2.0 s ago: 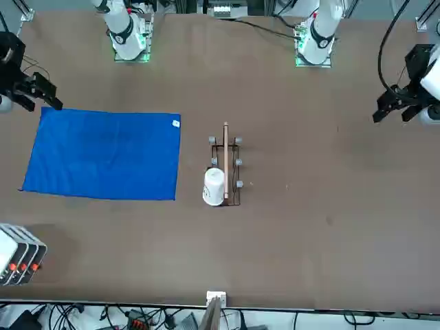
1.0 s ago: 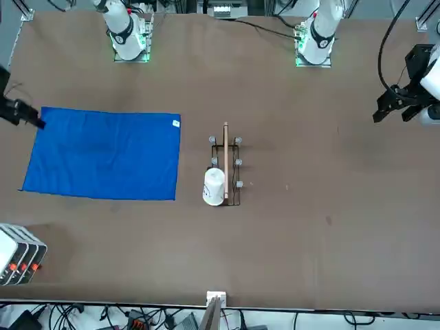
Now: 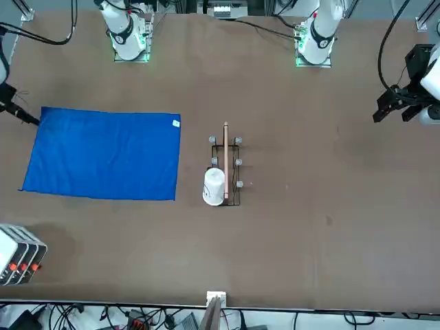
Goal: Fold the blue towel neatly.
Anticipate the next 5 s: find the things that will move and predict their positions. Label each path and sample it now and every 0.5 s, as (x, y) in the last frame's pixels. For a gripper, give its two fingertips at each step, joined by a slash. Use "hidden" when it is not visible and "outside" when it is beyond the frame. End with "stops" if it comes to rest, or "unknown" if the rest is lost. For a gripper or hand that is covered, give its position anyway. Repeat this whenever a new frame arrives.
blue towel: (104, 155) (104, 155) (104, 155) (104, 155) (104, 155) (104, 155) (104, 155) (104, 155) (106, 156) (117, 157) (123, 158)
left gripper: (40, 123)/(37, 124) (44, 113)/(41, 115) (45, 111)/(42, 113) (48, 112)/(46, 114) (49, 113)/(47, 115) (49, 112)/(47, 114) (47, 111)/(45, 114) (44, 111)/(42, 113) (54, 118)/(52, 120) (78, 122)/(77, 124) (103, 124)/(102, 126)

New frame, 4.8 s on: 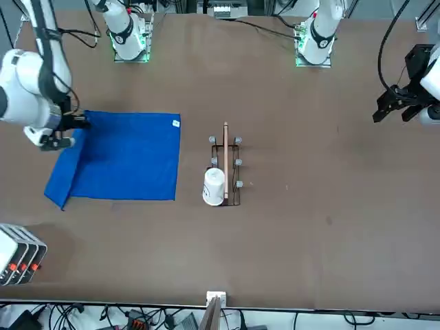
blue towel: (120, 157) (126, 158) (132, 158) (135, 157) (138, 157) (139, 157) (141, 156) stops
left gripper: (91, 124)/(90, 126) (114, 123)/(113, 125) (136, 120)/(135, 122) (151, 114)/(150, 115) (163, 110)/(162, 111) (172, 110)/(170, 111) (178, 110)/(177, 112) (181, 111)/(180, 112) (184, 111)/(180, 112) (188, 110)/(179, 109) (197, 105)/(180, 103)

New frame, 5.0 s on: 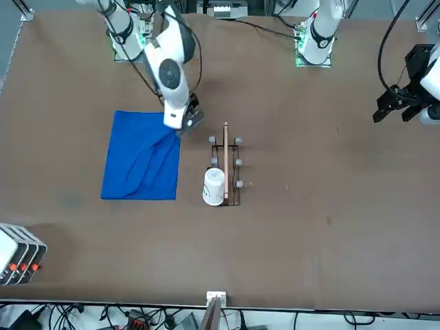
left gripper: (197, 105)/(180, 103) (181, 136)/(170, 124) (169, 165)/(157, 152) (162, 174)/(152, 160) (156, 181)/(146, 167) (152, 185)/(143, 172) (151, 186)/(143, 174) (150, 185)/(144, 176) (148, 183)/(145, 179) stops

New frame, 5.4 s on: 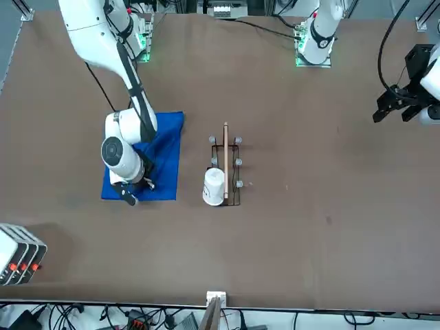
left gripper: (149, 182)/(147, 180) (157, 184)/(155, 182) (171, 190)/(168, 187) (180, 193)/(178, 191) (181, 203)/(178, 198) (176, 205)/(171, 190) (146, 190)/(141, 175) (106, 179)/(98, 165) (79, 172)/(55, 169) (60, 152)/(32, 152) (51, 134)/(21, 133)

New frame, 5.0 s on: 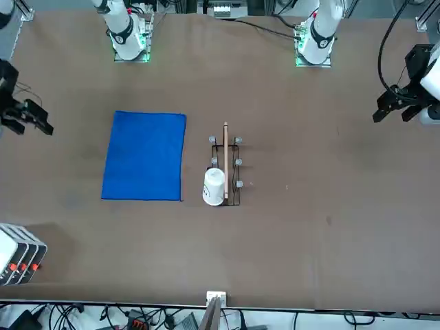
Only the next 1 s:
left gripper: (51, 134)/(21, 133) (51, 122)/(21, 120) (52, 118)/(23, 115)

